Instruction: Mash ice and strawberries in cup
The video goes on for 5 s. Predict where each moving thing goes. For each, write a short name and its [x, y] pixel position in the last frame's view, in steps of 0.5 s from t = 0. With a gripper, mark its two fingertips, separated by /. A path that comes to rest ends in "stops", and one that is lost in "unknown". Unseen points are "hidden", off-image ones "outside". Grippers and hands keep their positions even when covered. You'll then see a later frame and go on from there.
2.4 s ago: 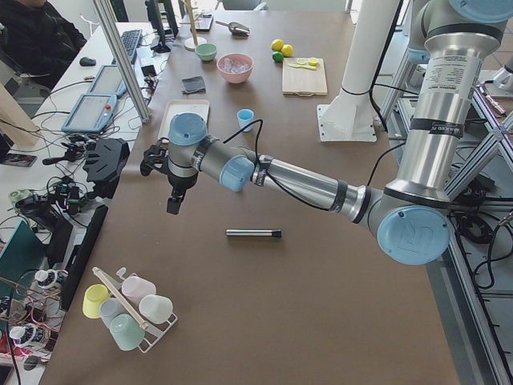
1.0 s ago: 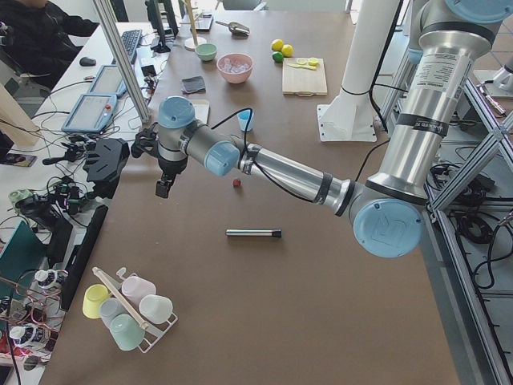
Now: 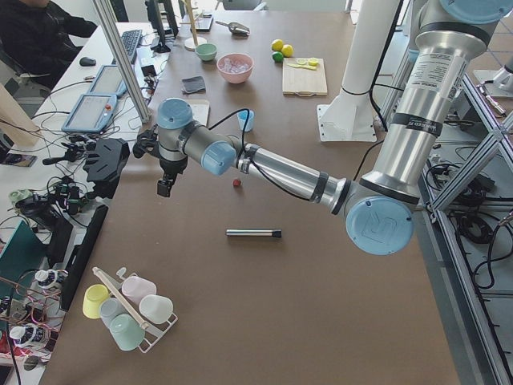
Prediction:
robot's left gripper: [166, 196]/[179, 175] [164, 197]/[177, 177] [162, 194]/[176, 174] [163, 190]/[177, 170] [162, 189]/[176, 170] stops
robot's right gripper: [226, 5]/[225, 1] [226, 41]/[224, 34] [238, 54]/[235, 47] [242, 61]/[238, 54] [241, 70]/[237, 62] [241, 70]/[237, 63] [243, 70]/[240, 63] [245, 73]/[242, 66] [245, 73]/[242, 68] [244, 72]/[243, 69] [241, 66]/[240, 64]

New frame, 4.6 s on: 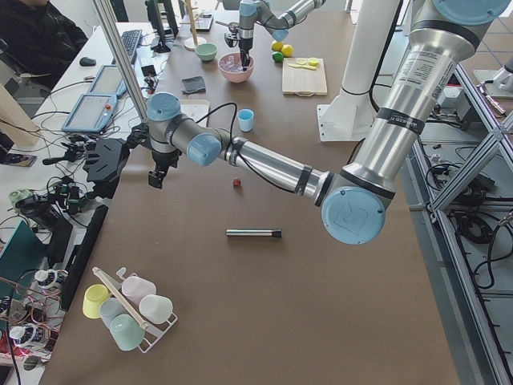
clear ice cube: [244, 69] [241, 62] [238, 60] [238, 78] [240, 100] [241, 114] [244, 113] [245, 113] hidden hidden hidden
robot's right gripper: [244, 71]/[243, 69] [240, 63]/[238, 61] [236, 62]/[235, 60] [239, 89]/[239, 87] [237, 114]/[236, 110] [239, 116]/[239, 112] [242, 115]/[242, 111] [246, 116]/[245, 113] [240, 98]/[238, 90] [230, 69]/[226, 59] [226, 56]/[222, 45]

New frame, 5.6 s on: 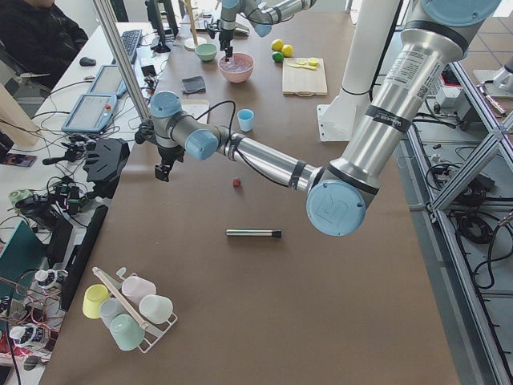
clear ice cube: [235, 65] [235, 65] [235, 65] [235, 65] [235, 65] [235, 65] [235, 65] [234, 64] [233, 63] [232, 58] [230, 54]
robot's right gripper: [227, 62]/[222, 52] [229, 63]/[224, 53] [232, 64]/[227, 55] [234, 64]/[229, 56] [234, 65]/[230, 56] [234, 65]/[230, 57] [234, 65]/[229, 57] [233, 65]/[230, 57] [233, 64]/[230, 59] [232, 63]/[230, 61] [229, 57]/[228, 55]

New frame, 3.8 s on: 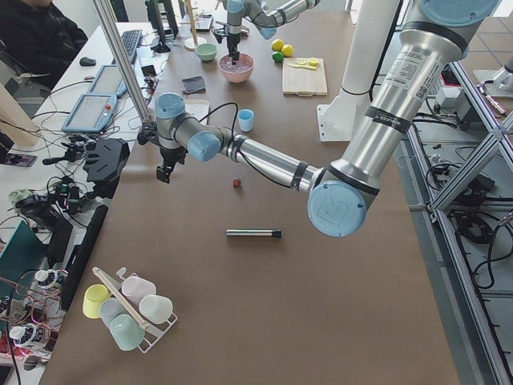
clear ice cube: [234, 64] [232, 60] [231, 56] [229, 57] [231, 73] [238, 91] [243, 105] [244, 110] hidden hidden hidden
robot's right gripper: [233, 65]/[230, 58] [232, 63]/[230, 61] [231, 61]/[230, 58] [226, 53]/[225, 51] [230, 77]/[230, 75] [239, 101]/[240, 99] [241, 108]/[241, 106] [243, 112]/[243, 109] [243, 114]/[244, 111] [241, 115]/[242, 109] [228, 97]/[230, 88]

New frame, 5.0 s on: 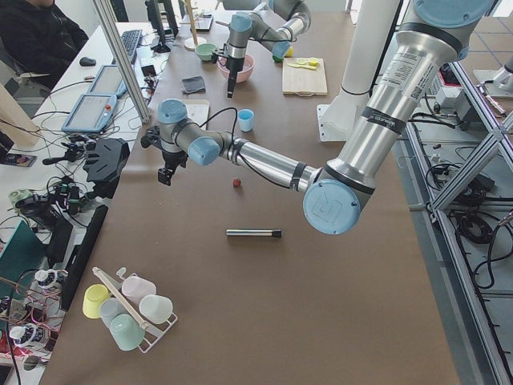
robot's right gripper: [228, 94]/[229, 86] [223, 74]/[222, 66] [221, 68]/[220, 61] [226, 66]/[223, 59] [230, 67]/[227, 59] stops

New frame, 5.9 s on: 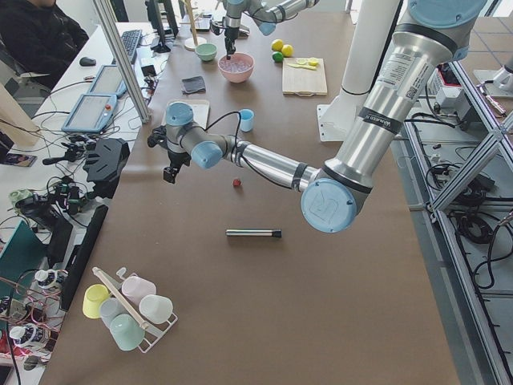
clear ice cube: [235, 69] [235, 69] [235, 69] [235, 69] [235, 69] [235, 69] [234, 68] [234, 66] [234, 69] [236, 76] [237, 84]
robot's right gripper: [226, 58]/[226, 58] [224, 57]/[224, 57] [227, 61]/[226, 59] [231, 68]/[229, 62] [233, 70]/[231, 64] [234, 71]/[232, 66] [234, 71]/[233, 68] [234, 71]/[233, 68] [229, 64]/[228, 61] [224, 58]/[224, 55] [234, 80]/[234, 77]

